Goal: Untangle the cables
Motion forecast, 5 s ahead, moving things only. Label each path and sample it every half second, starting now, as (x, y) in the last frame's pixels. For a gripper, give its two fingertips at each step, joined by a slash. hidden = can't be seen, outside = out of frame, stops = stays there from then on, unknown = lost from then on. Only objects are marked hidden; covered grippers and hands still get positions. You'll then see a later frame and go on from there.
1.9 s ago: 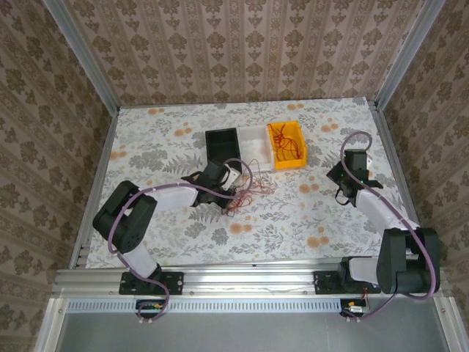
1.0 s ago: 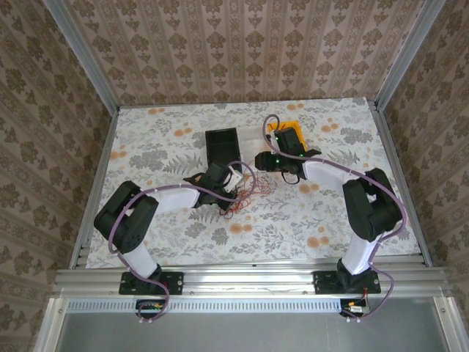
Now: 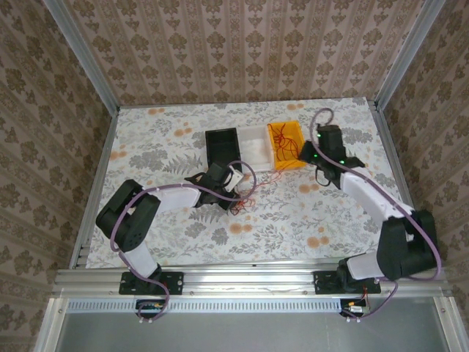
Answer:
red cable: (270, 180) (325, 171) (330, 166) (317, 160) (304, 152) (290, 144) (287, 142) (286, 141) stops
orange cable: (247, 196) (256, 199) stops
robot's right gripper: (305, 148)/(305, 148) (357, 148)/(357, 148) (359, 143)/(359, 143) (324, 100)/(325, 100) (302, 107)/(303, 107) (291, 131)/(292, 131) (288, 137)/(289, 138) (287, 124)/(290, 124) (286, 124)/(297, 126) (290, 136)/(301, 137) (259, 189)/(269, 186)

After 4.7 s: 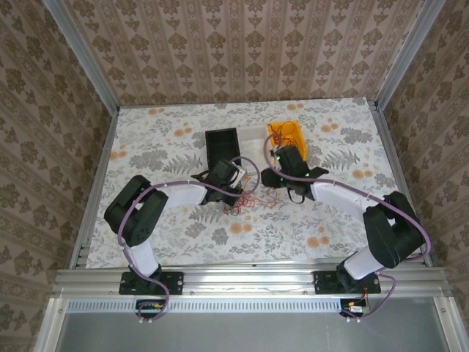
orange cable: (256, 199) (256, 201) (256, 203) (259, 203) (266, 197) (273, 191) (278, 197) (278, 201) (278, 201) (278, 201) (272, 200)
black cable: (234, 202) (233, 201) (232, 201) (233, 200) (235, 198) (231, 195) stops
robot's left gripper: (236, 193)/(236, 193) (225, 185)/(236, 191) (222, 185)/(233, 190) (227, 189)/(236, 193) (237, 191)/(237, 191) (224, 189)/(224, 189) stops
robot's right gripper: (266, 175)/(276, 173) (256, 196)/(266, 192) (252, 199)/(259, 196) (259, 200)/(259, 200) (288, 181)/(288, 181) (341, 167)/(341, 167) (291, 183)/(291, 183) (261, 189)/(270, 188) (259, 196)/(274, 191) (266, 193)/(281, 189) (253, 199)/(267, 196)

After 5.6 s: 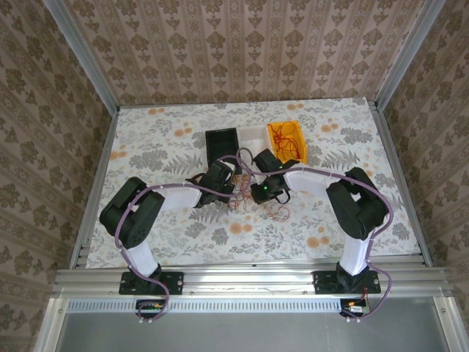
orange cable: (267, 205) (282, 188) (297, 170) (311, 153) (342, 163) (354, 169) (330, 175) (330, 175) (330, 175) (330, 175) (333, 171)
orange cable: (240, 193) (237, 193) (234, 192) (231, 192) (229, 193) (232, 195) (240, 196) stops
black cable: (231, 193) (226, 192) (222, 191) (218, 191) (213, 192) (216, 192) (225, 191) stops
robot's left gripper: (225, 188)/(225, 188) (224, 187)/(224, 187) (214, 185)/(214, 185) (204, 186)/(214, 187) (183, 194)/(199, 193) (204, 189)/(217, 190) (221, 186)/(221, 186) stops
robot's right gripper: (256, 198)/(257, 197) (310, 149)/(311, 150) (337, 137)/(338, 137) (354, 136)/(355, 136) (396, 131)/(397, 132) (355, 120)/(357, 121) (305, 67)/(307, 66) (280, 74)/(281, 74) (330, 147)/(339, 152) (319, 164)/(332, 173) (322, 169)/(323, 170)

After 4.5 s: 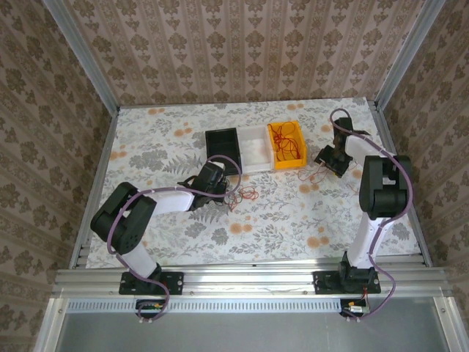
orange cable: (330, 175) (333, 171) (329, 166) (299, 153) (270, 140) (248, 123) (253, 101) (251, 119) (253, 137) (255, 141) (255, 145)
robot's right gripper: (319, 164)/(332, 172) (322, 169)/(323, 170) (333, 140)/(333, 140) (273, 89)/(273, 89) (253, 110)/(254, 110) (263, 117)/(264, 117) (261, 84)/(262, 84) (258, 102)/(259, 102) (260, 129)/(261, 129) (265, 134)/(266, 134) (259, 139)/(260, 139)

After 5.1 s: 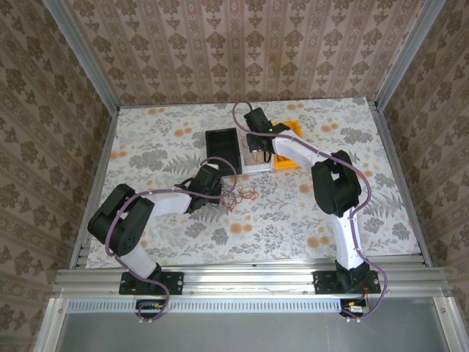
orange cable: (240, 196) (240, 196) (240, 196) (240, 196) (239, 196) (239, 196) (241, 195) (254, 192) (273, 186) (298, 184) (319, 167)
black cable: (220, 193) (220, 193) (221, 194) (221, 194) (221, 194) (221, 194) (220, 194) (220, 194) (224, 197) (196, 195) (168, 191)
robot's left gripper: (212, 189)/(212, 189) (212, 189)/(212, 189) (215, 190)/(215, 190) (215, 191)/(215, 191) (215, 191)/(215, 191) (215, 190)/(215, 190) (215, 191)/(215, 191) (205, 189)/(205, 189) (175, 195)/(175, 195) (148, 193)/(148, 193) (129, 201)/(129, 201)
robot's right gripper: (259, 141)/(261, 141) (261, 141)/(275, 140) (245, 183)/(256, 180) (240, 189)/(248, 186) (238, 183)/(239, 182) (243, 187)/(253, 184) (251, 191)/(254, 189) (292, 174)/(292, 174) (330, 172)/(330, 172) (347, 162)/(347, 162) (367, 165)/(367, 165)

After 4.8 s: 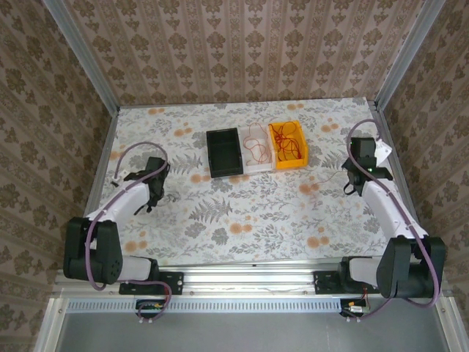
orange cable: (325, 182) (311, 144) (297, 106) (283, 97) (296, 89) (315, 114) (332, 140) (319, 124) (282, 105) (259, 122) (258, 133)
black cable: (163, 191) (176, 193) (189, 195) (193, 195) (193, 196) (194, 197) (195, 197) (195, 197) (195, 197) (200, 198) (212, 201)
robot's left gripper: (128, 199)/(128, 199) (174, 185)/(174, 185) (184, 186)/(184, 186) (184, 187)/(184, 187) (185, 188)/(185, 188) (185, 189)/(185, 189) (187, 188)/(187, 188) stops
robot's right gripper: (363, 165)/(363, 165) (352, 156)/(352, 156) (320, 89)/(320, 89) (284, 78)/(284, 78) (310, 65)/(310, 65) (351, 92)/(351, 92) (358, 119)/(358, 119) (345, 100)/(345, 100) (288, 80)/(288, 80) (269, 97)/(269, 97) (253, 123)/(263, 124)

